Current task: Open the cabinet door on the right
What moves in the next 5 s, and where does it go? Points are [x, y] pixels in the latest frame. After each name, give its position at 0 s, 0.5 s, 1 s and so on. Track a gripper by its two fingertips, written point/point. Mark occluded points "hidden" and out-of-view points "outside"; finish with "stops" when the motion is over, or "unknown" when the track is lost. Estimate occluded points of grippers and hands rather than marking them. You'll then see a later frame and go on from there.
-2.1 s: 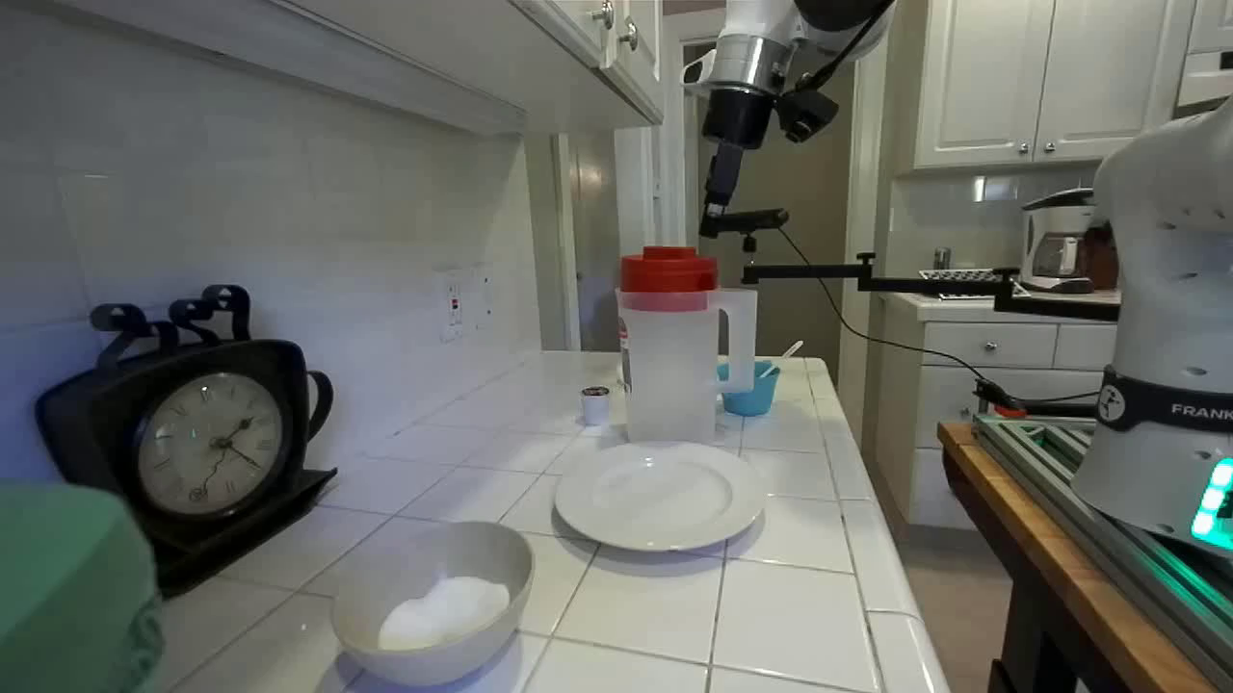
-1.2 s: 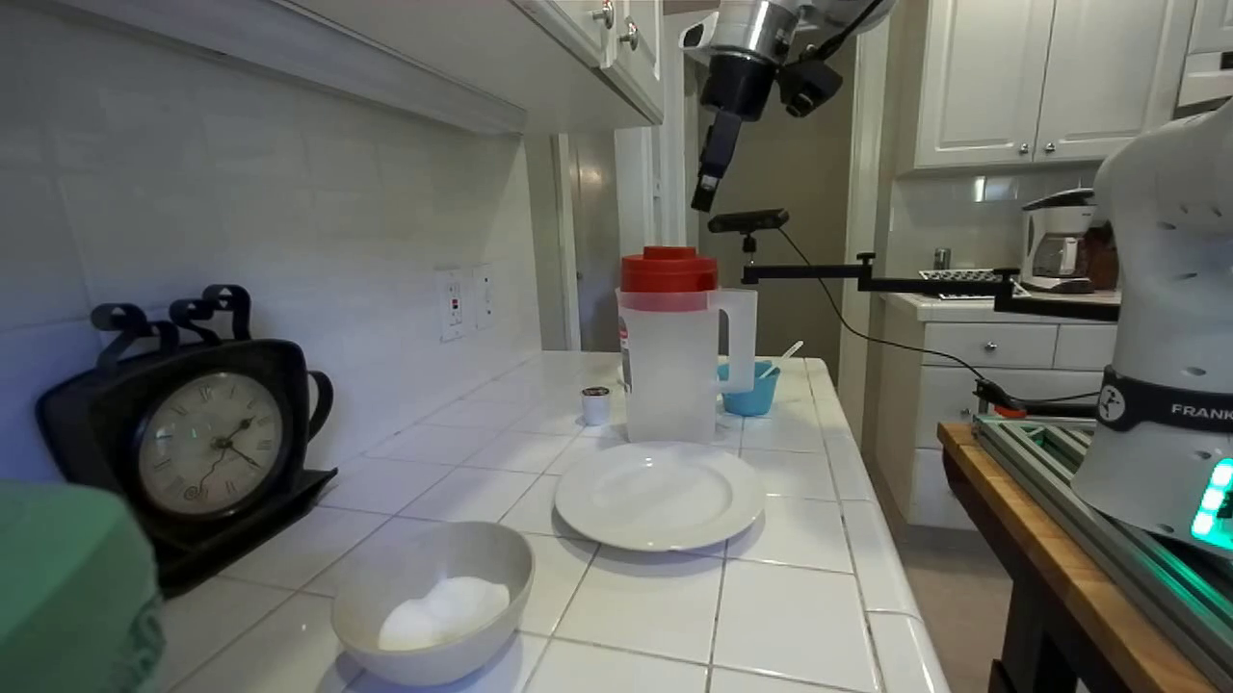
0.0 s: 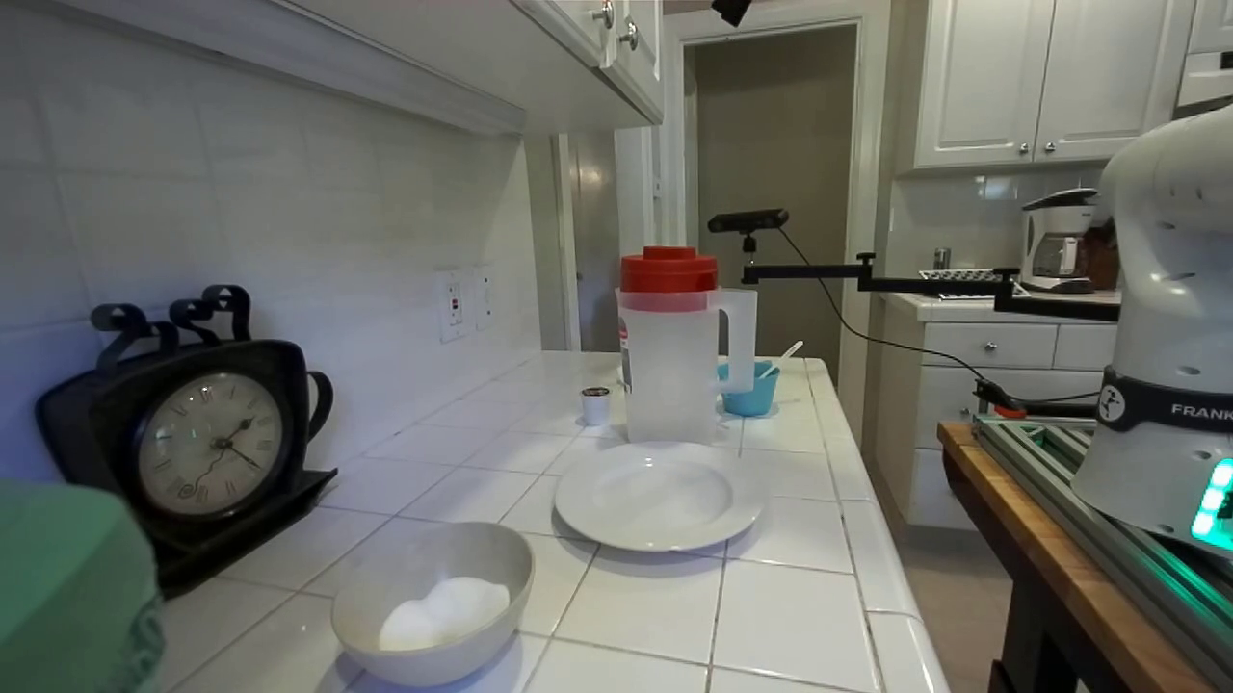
robot gripper: [732, 25]/[738, 19] outside outside outside outside outside [667, 20]/[717, 14] [645, 21]/[698, 15] [634, 19]/[689, 13] [626, 20]/[683, 13] [633, 31]/[691, 22]

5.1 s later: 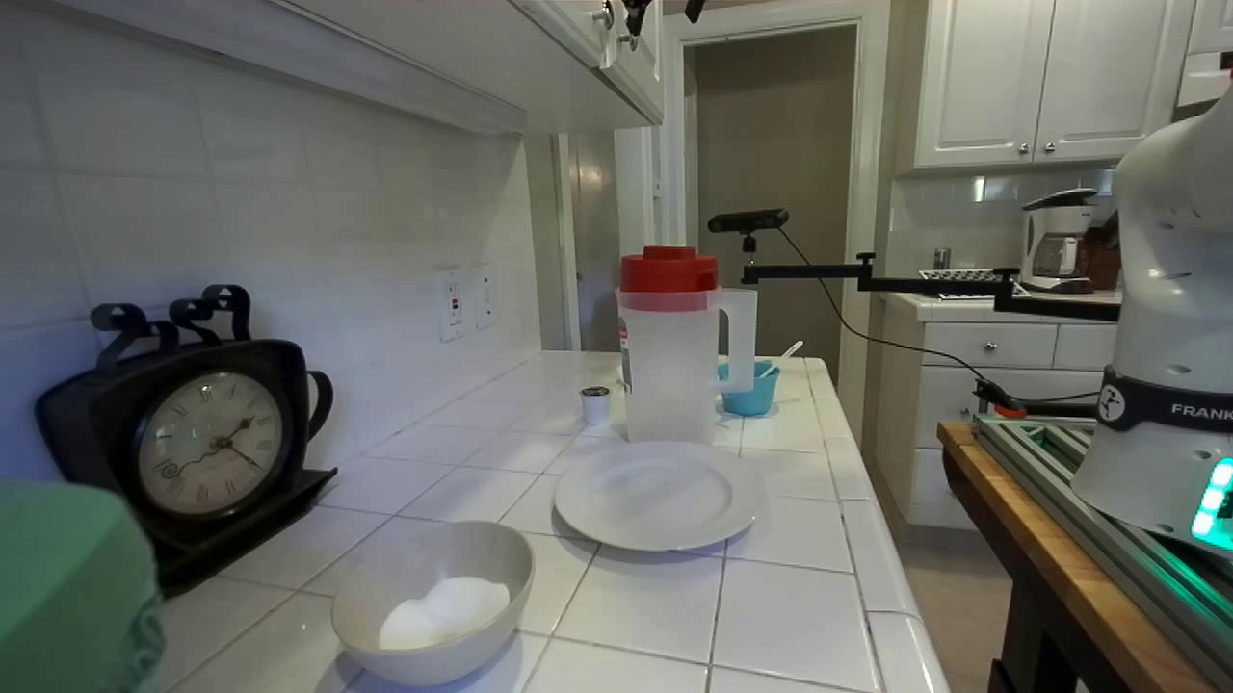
robot gripper: [634, 33]/[692, 23] [629, 37]/[689, 28] [627, 40]/[678, 31] [626, 41]/[665, 35] [626, 42]/[653, 39] outside outside outside [649, 24]/[688, 18] [639, 31]/[676, 26] [629, 33]/[665, 27]

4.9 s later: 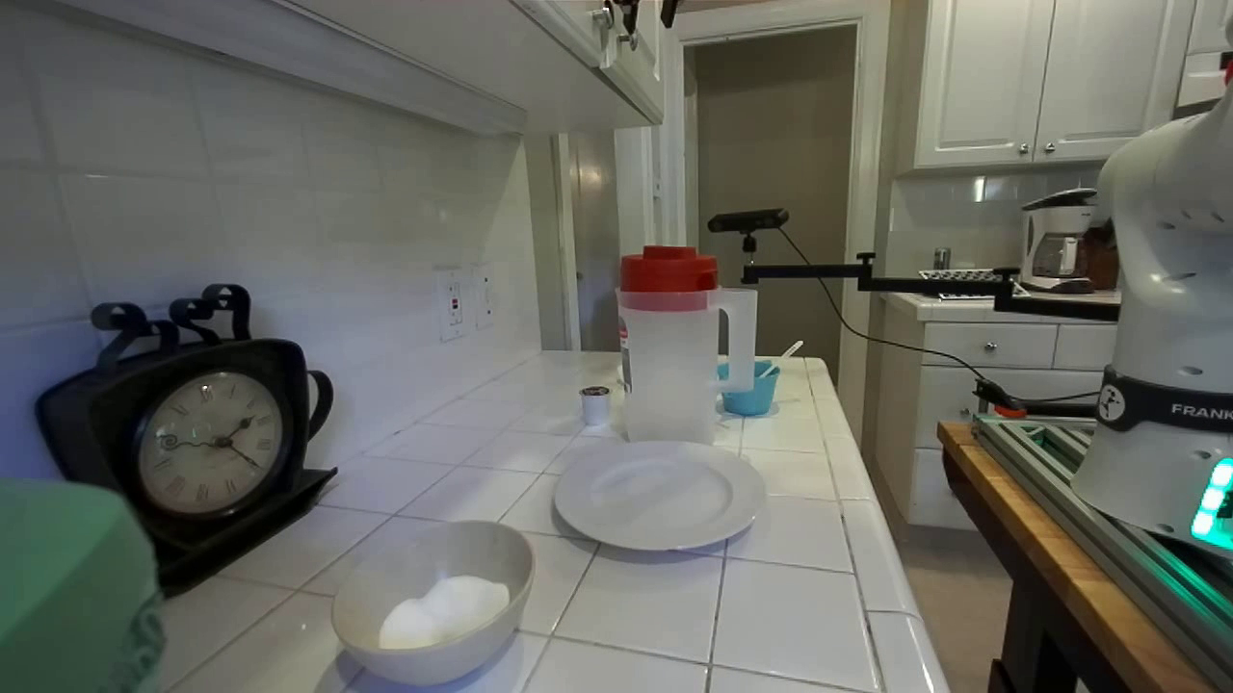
robot gripper: [630, 33]/[667, 27] [626, 35]/[661, 29] [626, 35]/[659, 29] [624, 36]/[657, 33] [624, 38]/[640, 36] [637, 39]/[648, 39] [651, 40]/[660, 41] [652, 37]/[670, 37] [636, 31]/[674, 27] [621, 30]/[660, 25] [623, 30]/[652, 26]

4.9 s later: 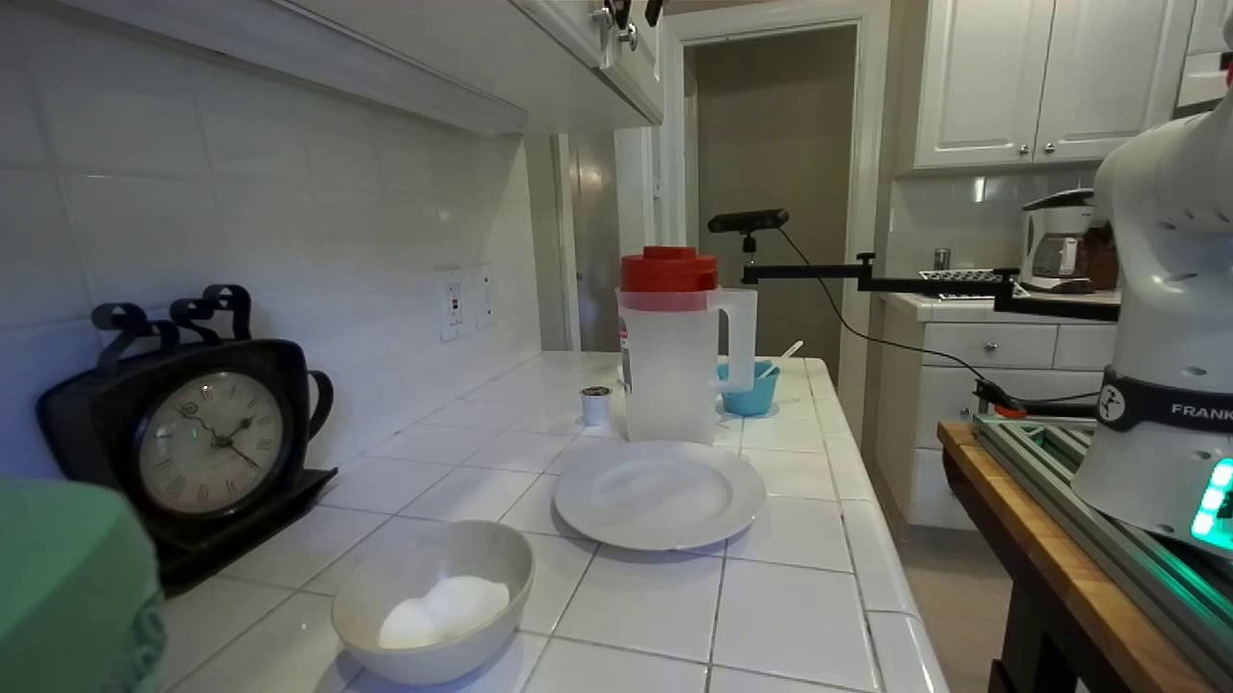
white cabinet door: [638, 50] [638, 50] [638, 50] [638, 50] [639, 50] [649, 50] [662, 49] [675, 48] [688, 46] [699, 46] [709, 46]
robot gripper: [622, 29]/[651, 25] [626, 39]/[654, 33] [626, 39]/[642, 35] [626, 39]/[640, 35] [635, 37]/[648, 35] [656, 35]/[669, 32] [681, 34]/[695, 31] [705, 33]/[719, 31] [728, 33]/[742, 31] [750, 35]/[762, 33] [772, 36]/[781, 37]

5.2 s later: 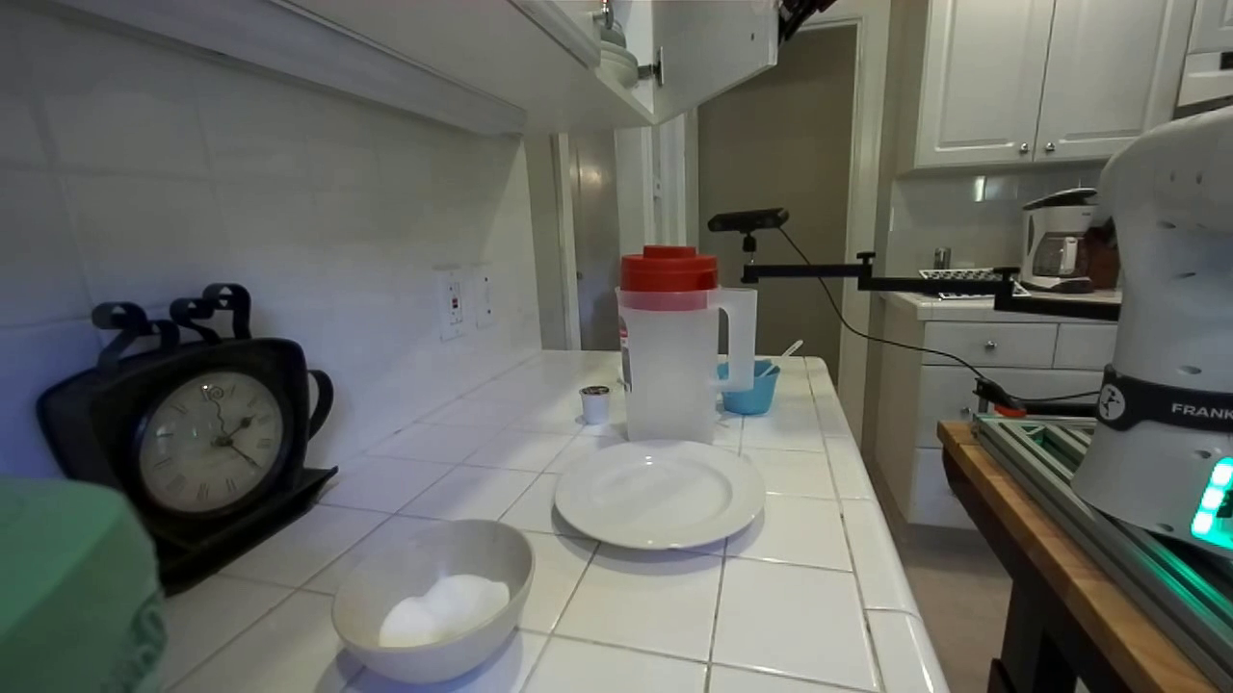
white cabinet door: [713, 46] [722, 46] [728, 47] [734, 48] [740, 48] [744, 49] [748, 50] [753, 51] stops
robot gripper: [780, 37]/[788, 39] [800, 38]/[804, 42] [813, 39]/[816, 44] [825, 40]/[828, 45] [837, 41]/[839, 47] [845, 43]/[846, 50] [853, 46]/[853, 53] [859, 50]/[859, 58] outside outside outside

